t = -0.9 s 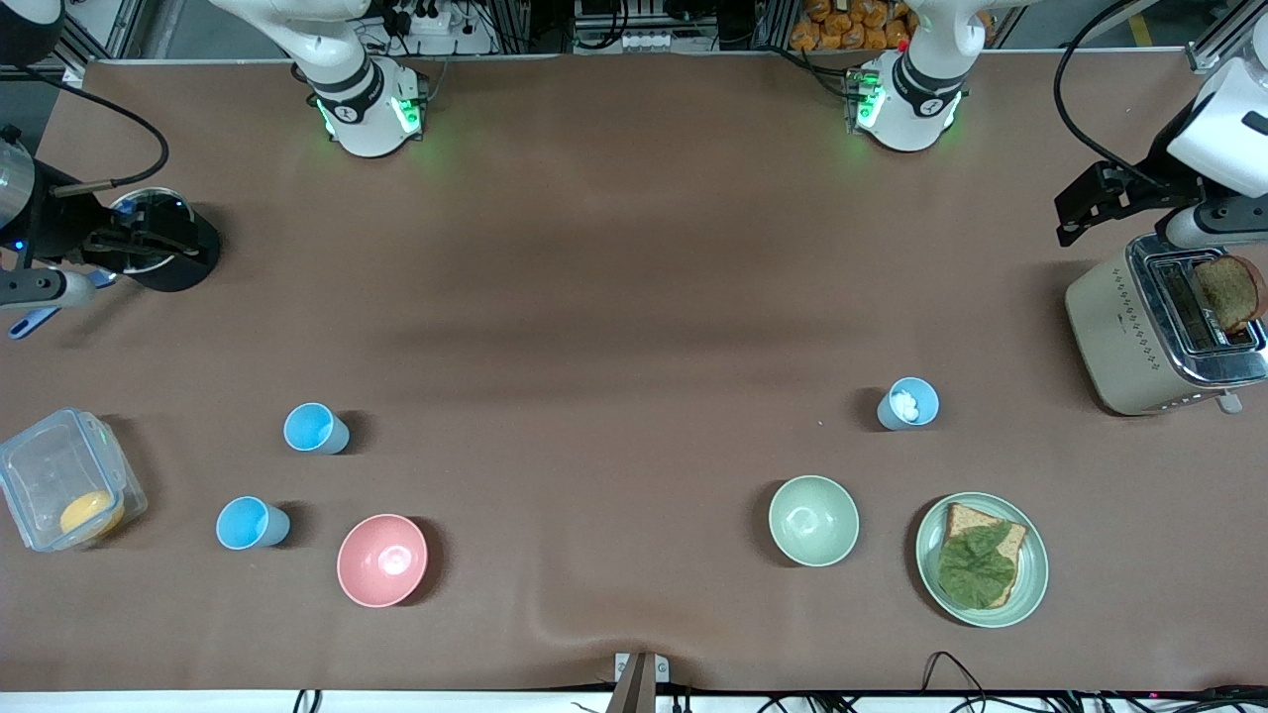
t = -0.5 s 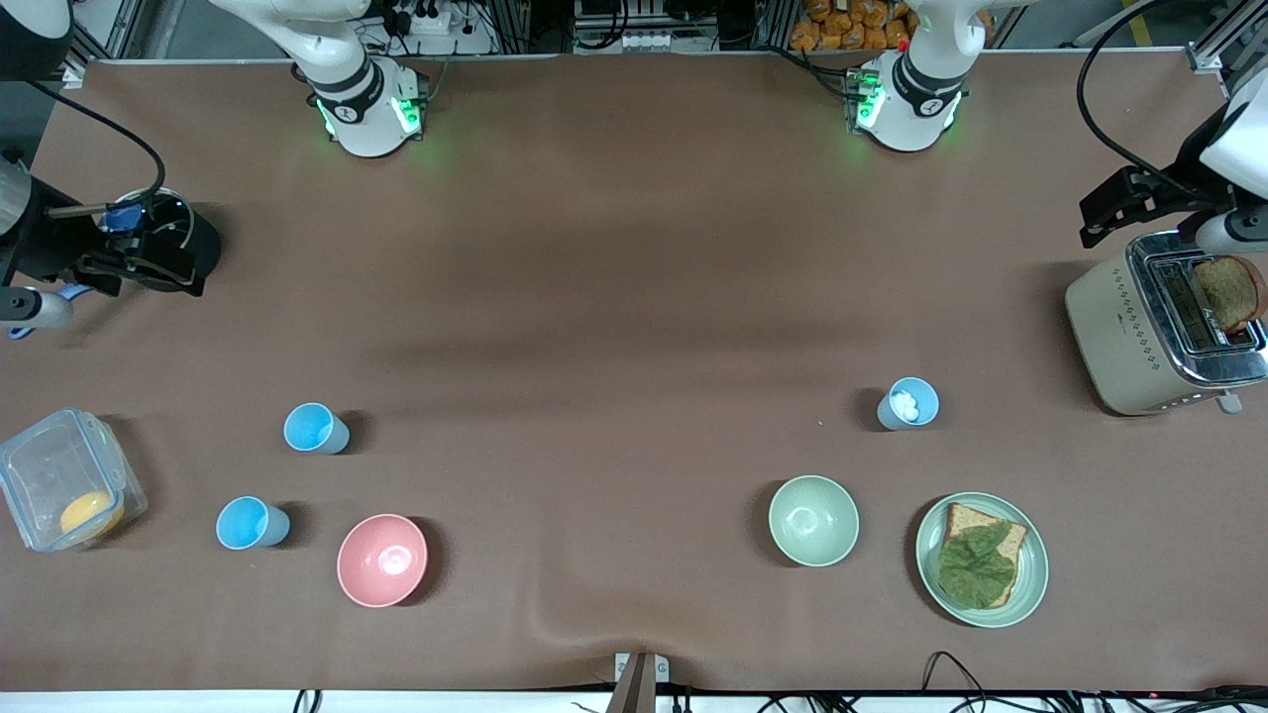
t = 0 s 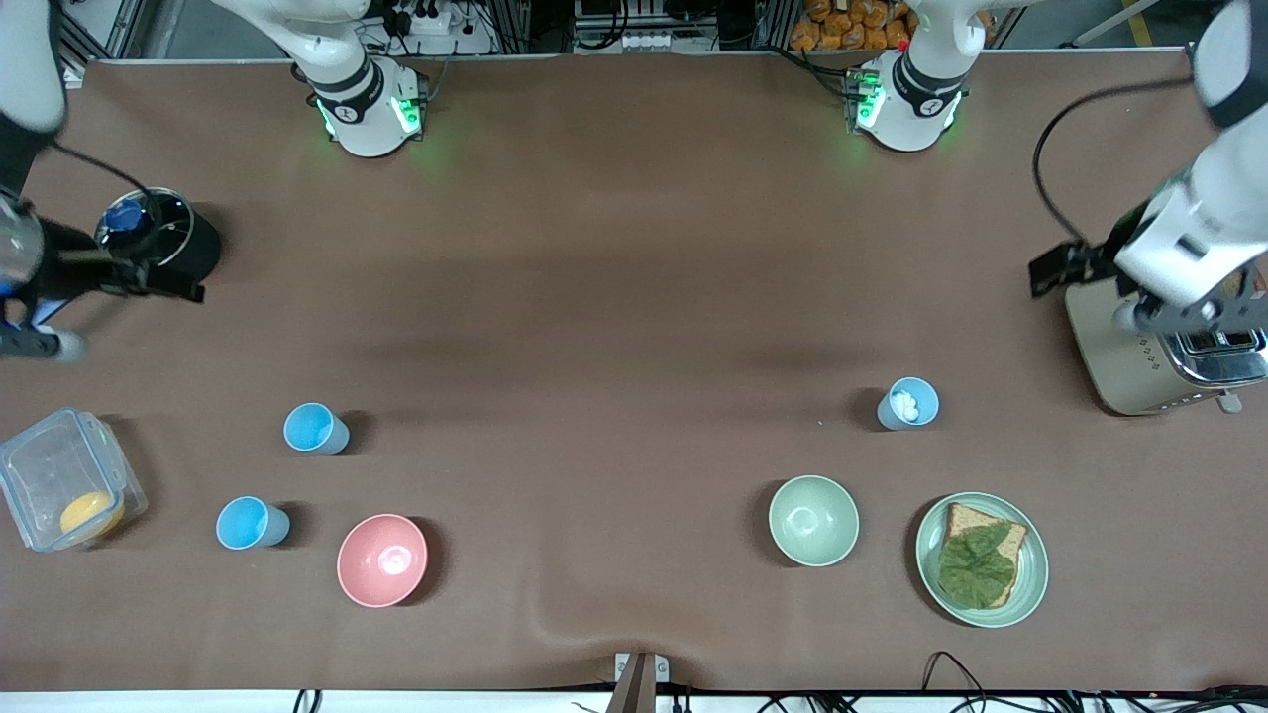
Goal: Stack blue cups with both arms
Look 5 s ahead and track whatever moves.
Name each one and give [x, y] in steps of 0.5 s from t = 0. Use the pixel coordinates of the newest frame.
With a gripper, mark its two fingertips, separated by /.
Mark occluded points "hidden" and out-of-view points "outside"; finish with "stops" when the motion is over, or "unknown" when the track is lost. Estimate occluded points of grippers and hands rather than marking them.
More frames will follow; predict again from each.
plain blue cup: [315, 428] [315, 428] [315, 428] [315, 428] [315, 428] [314, 428] [312, 428] [314, 421] [323, 403] [425, 358] [547, 321]
pale blue cup with white contents: [907, 404] [907, 404] [907, 404] [906, 403] [885, 392] [817, 372] [707, 345] [637, 330] [628, 332] stops
robot's left gripper: [1038, 289]/[1117, 287] [975, 345]/[1041, 344] [924, 376]/[979, 376] [912, 391]/[953, 389] [918, 395]/[921, 395] [833, 370]/[835, 370] [724, 336]/[726, 335] [640, 322]/[642, 320] [625, 345]/[653, 328] [714, 344]/[770, 315] [920, 353]/[992, 338]
robot's right gripper: [131, 289]/[200, 294] [211, 378]/[267, 385] [247, 407]/[300, 413] [265, 420]/[318, 423] [250, 420]/[305, 422] [273, 425]/[317, 426] [295, 427]/[300, 427] [284, 431]/[286, 431] [271, 425]/[274, 425] [405, 353]/[407, 354] [527, 313]/[530, 314]

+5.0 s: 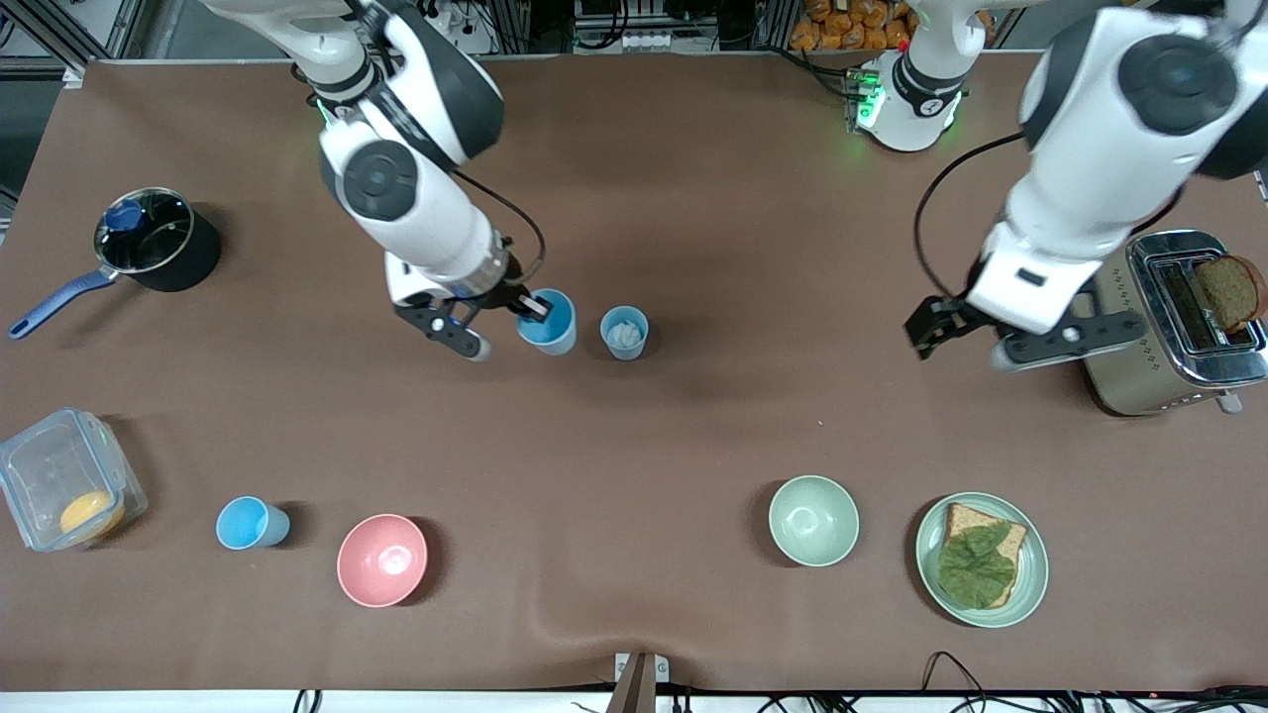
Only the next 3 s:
plain blue cup: [547, 321] [611, 321] [620, 311] [622, 319] stops
robot's left gripper: [920, 353]/[992, 338] [961, 313]/[1038, 297] [1013, 302]/[1092, 289] [1040, 293]/[1120, 284] [1027, 275]/[1106, 268] [1028, 275]/[1107, 267] [1045, 270]/[1128, 264]
robot's right gripper: [527, 313]/[530, 314] [592, 310]/[593, 311] [602, 299]/[604, 301] [606, 307]/[607, 308] [592, 301]/[614, 320] [470, 299]/[527, 321] [248, 297]/[320, 299]

